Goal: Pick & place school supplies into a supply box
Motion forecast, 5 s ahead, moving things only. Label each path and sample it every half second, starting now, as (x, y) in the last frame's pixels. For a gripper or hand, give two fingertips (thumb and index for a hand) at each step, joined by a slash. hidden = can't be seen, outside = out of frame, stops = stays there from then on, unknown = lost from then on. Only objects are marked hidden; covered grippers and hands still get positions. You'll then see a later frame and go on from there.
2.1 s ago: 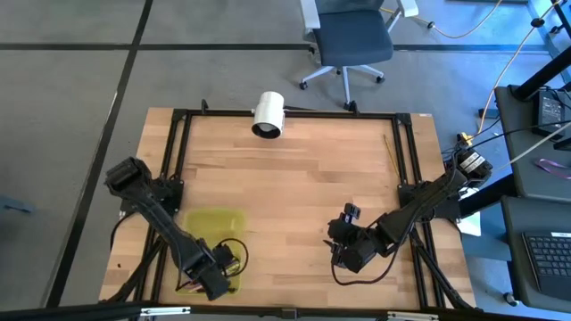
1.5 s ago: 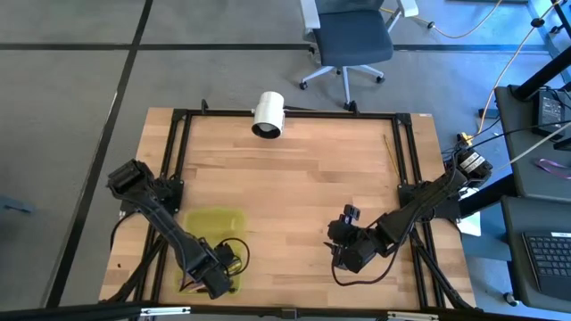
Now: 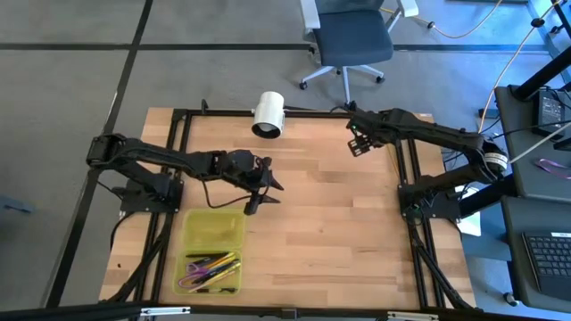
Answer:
robot's left gripper: (284, 191)/(280, 202) (282, 194)/(278, 205) (283, 185)/(279, 196) (282, 172)/(279, 183) (280, 171)/(278, 182) (280, 171)/(278, 182) (277, 176)/(274, 186) (275, 177)/(271, 188) (274, 182)/(271, 192) stops
robot's right gripper: (364, 144)/(378, 137) (362, 145)/(376, 140) (367, 136)/(381, 133) (371, 135)/(384, 133) (371, 135)/(385, 134) (371, 131)/(383, 133) (373, 131)/(381, 136) (380, 128)/(387, 135) (385, 139)/(390, 147) (390, 146)/(394, 153) (386, 146)/(390, 155)

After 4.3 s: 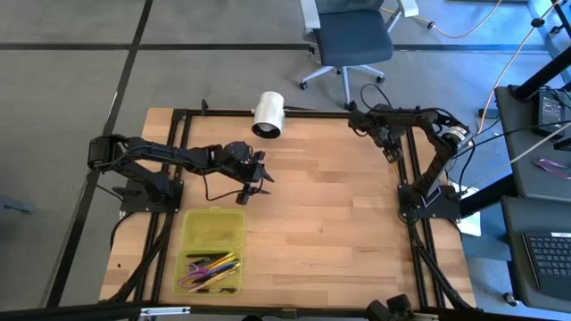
robot's right gripper: (389, 144)/(394, 151) (388, 147)/(392, 155) (388, 147)/(392, 155) (394, 143)/(398, 152) (393, 143)/(396, 152) (389, 145)/(393, 153) (389, 144)/(393, 151) (387, 142)/(392, 149) (387, 144)/(390, 153) (392, 142)/(394, 151) (396, 153)/(398, 162)

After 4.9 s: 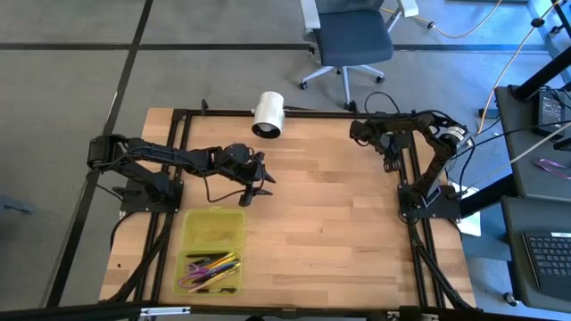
human hand: outside outside outside outside outside outside outside outside (401, 309)/(413, 300) (401, 299)/(410, 283) (401, 292)/(407, 272)
robot's right gripper: (396, 151)/(397, 160) (398, 158)/(399, 166) (396, 160)/(398, 168) (399, 159)/(401, 167) (396, 161)/(397, 169) (392, 162)/(394, 170) (390, 135)/(398, 141) (379, 130)/(388, 130) (385, 134)/(383, 125) (389, 139)/(380, 135) (391, 136)/(382, 134)

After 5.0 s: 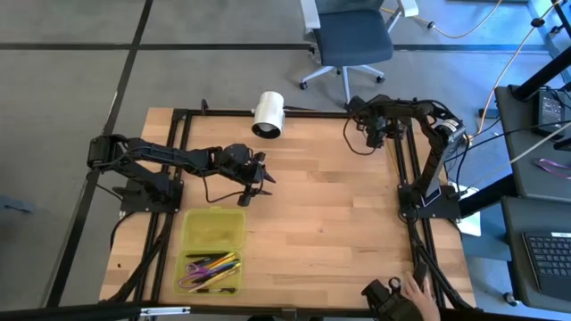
human hand: (401, 292)/(407, 272) (408, 297)/(415, 282) (415, 303)/(423, 292) (421, 310)/(428, 304) (423, 314)/(431, 310) (425, 317)/(433, 313) outside outside outside outside (414, 312)/(421, 306)
robot's left gripper: (276, 183)/(272, 194) (276, 173)/(274, 184) (274, 163)/(275, 174) (274, 160)/(274, 171) stops

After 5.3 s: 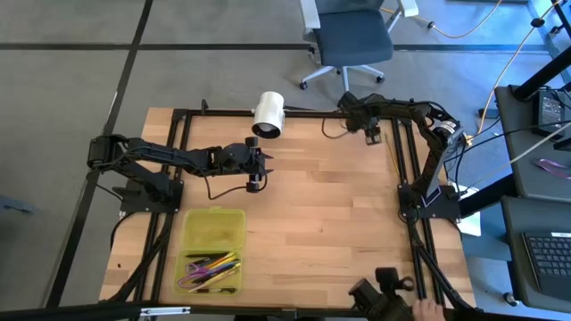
human hand: (412, 309)/(418, 300) outside outside outside outside (402, 317)/(409, 306) outside outside outside outside outside
robot's right gripper: (376, 130)/(374, 121) (378, 131)/(384, 123) (374, 140)/(382, 134) (373, 138)/(382, 134) (376, 140)/(379, 132) (357, 154)/(352, 147) (355, 157)/(351, 149) (359, 151)/(366, 145) (380, 142)/(389, 138) (378, 134)/(387, 134) (381, 128)/(387, 134)

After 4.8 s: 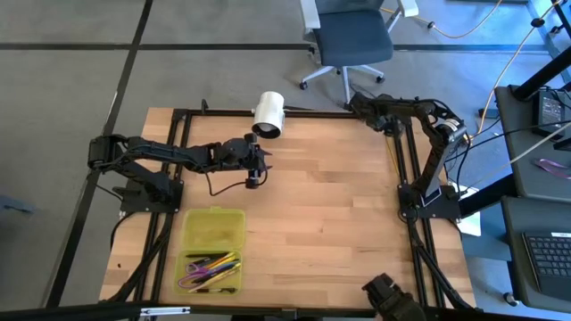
yellow wooden pencil: (392, 155) (392, 155) (392, 155) (392, 155) (392, 155) (392, 155) (386, 160) (378, 165) (371, 165) (352, 172) hidden
human hand: outside (363, 315)/(375, 309) (362, 307)/(376, 307) (365, 296)/(380, 304) (368, 289)/(378, 293) (365, 287)/(377, 292) (356, 298)/(372, 307) outside outside outside outside
robot's left gripper: (272, 155)/(273, 165) (269, 158)/(269, 168) (268, 160)/(268, 171) (267, 160)/(267, 170) (266, 161)/(266, 171) (266, 161)/(267, 171) (264, 165)/(264, 175) (256, 169)/(257, 178) (255, 169)/(256, 179) stops
robot's right gripper: (381, 127)/(389, 131) (383, 130)/(389, 137) (381, 128)/(385, 136) (387, 125)/(387, 134) (393, 142)/(390, 149) (392, 143)/(388, 150) (382, 144)/(378, 151) (368, 151)/(367, 158) (355, 159)/(358, 166) (344, 174)/(351, 179) (343, 183)/(349, 189)

